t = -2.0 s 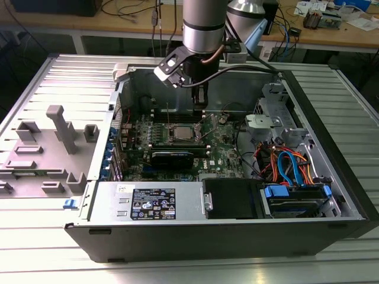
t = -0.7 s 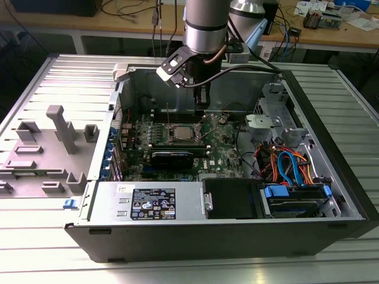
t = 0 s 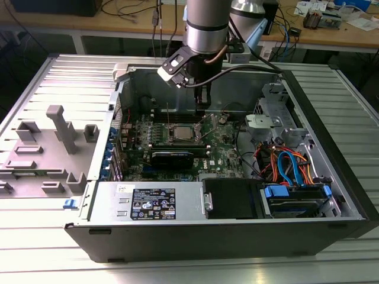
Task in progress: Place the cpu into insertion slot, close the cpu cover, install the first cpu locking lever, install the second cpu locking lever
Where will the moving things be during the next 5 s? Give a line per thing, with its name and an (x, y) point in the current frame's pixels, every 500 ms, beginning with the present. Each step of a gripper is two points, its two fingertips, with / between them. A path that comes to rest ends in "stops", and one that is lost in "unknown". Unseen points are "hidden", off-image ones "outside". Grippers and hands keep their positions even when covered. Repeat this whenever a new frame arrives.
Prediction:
gripper: (200, 116)/(200, 115) (200, 116)/(200, 115) (201, 116)/(201, 115) (202, 116)/(202, 116) (204, 116)/(204, 116) (205, 116)/(205, 116) (206, 116)/(206, 116) (207, 116)/(207, 116) stops

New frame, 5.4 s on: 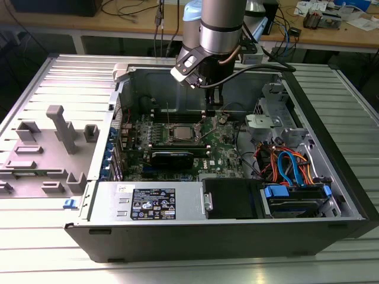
gripper: (210, 116)/(210, 116) (211, 116)/(210, 116) (213, 116)/(213, 116) (214, 116)/(214, 116) (214, 116)/(214, 116) (214, 116)/(214, 116) (215, 116)/(215, 116) (218, 116)/(218, 116) (220, 116)/(220, 116) (220, 116)/(220, 116) (224, 117)/(224, 117)

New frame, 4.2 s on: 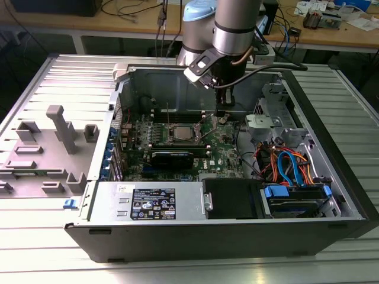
gripper: (220, 116)/(220, 116) (222, 116)/(222, 116) (223, 121)/(223, 121) (221, 121)/(221, 121) (219, 121)/(219, 121) (218, 121)/(218, 121) (215, 121)/(215, 121) (214, 121)/(214, 121) (213, 120)/(213, 120) (211, 120)/(211, 120) (208, 120)/(208, 120)

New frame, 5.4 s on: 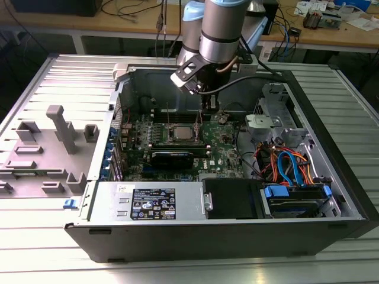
metal CPU socket cover: (198, 124) (195, 124) (192, 124) (188, 125) (186, 126) (184, 128) (183, 130) stops
gripper: (205, 120)/(205, 120) (201, 120)/(201, 120) (199, 120)/(198, 120) (192, 121)/(192, 121) (186, 124)/(186, 124) (183, 126)/(183, 126) (180, 128)/(180, 128) stops

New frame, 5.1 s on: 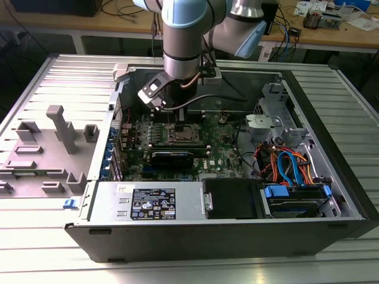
gripper: (179, 130)/(179, 130) (184, 130)/(184, 130) (184, 130)/(184, 130) (184, 130)/(184, 130) (184, 130)/(184, 130) (184, 129)/(184, 129) (184, 125)/(184, 125) (184, 122)/(184, 122) stops

